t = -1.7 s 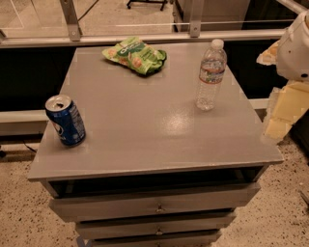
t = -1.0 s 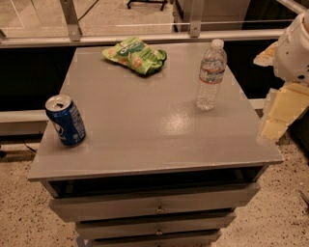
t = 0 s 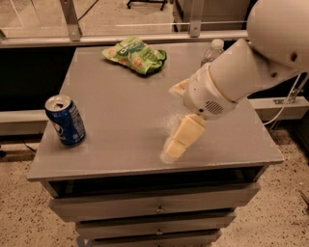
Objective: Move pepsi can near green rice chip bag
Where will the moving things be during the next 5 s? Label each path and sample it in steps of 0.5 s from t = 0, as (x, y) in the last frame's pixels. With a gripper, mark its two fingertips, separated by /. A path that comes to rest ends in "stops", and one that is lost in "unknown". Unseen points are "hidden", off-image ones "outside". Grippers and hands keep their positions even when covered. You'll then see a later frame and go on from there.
blue pepsi can: (66, 121) (66, 121) (66, 121) (66, 121) (66, 121) (64, 117) (71, 112) (78, 108) (83, 103) (89, 94) (95, 86)
robot gripper: (165, 159)/(171, 90) (141, 158)/(152, 90) (109, 152)/(126, 86) (76, 146)/(98, 83) (52, 144)/(74, 83) (45, 138)/(62, 94) (49, 129)/(65, 93) (56, 123)/(73, 89) (61, 117)/(77, 83) (67, 108)/(84, 75) (73, 98)/(90, 67)

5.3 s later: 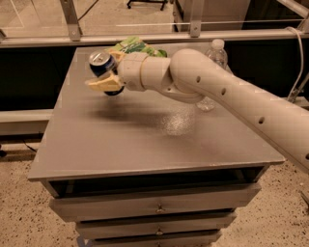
blue pepsi can: (107, 73) (116, 67) (119, 68) (120, 68) (128, 68) (135, 68) (138, 67) (141, 64) (143, 64) (145, 64) (147, 65)
robot gripper: (87, 83)/(103, 54) (97, 77)/(113, 49) (100, 76)/(117, 50) (101, 73)/(120, 49) (109, 72)/(130, 50) (116, 71)/(138, 52) (119, 68)/(142, 50) (122, 65)/(147, 48) (125, 63)/(153, 48) (125, 65)/(159, 48) (119, 73)/(164, 47)

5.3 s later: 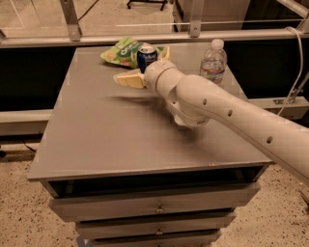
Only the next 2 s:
robot gripper: (115, 79)/(168, 47) (113, 88)/(166, 45) (110, 87)/(165, 31) (128, 52)/(181, 0) (173, 16)/(227, 0)

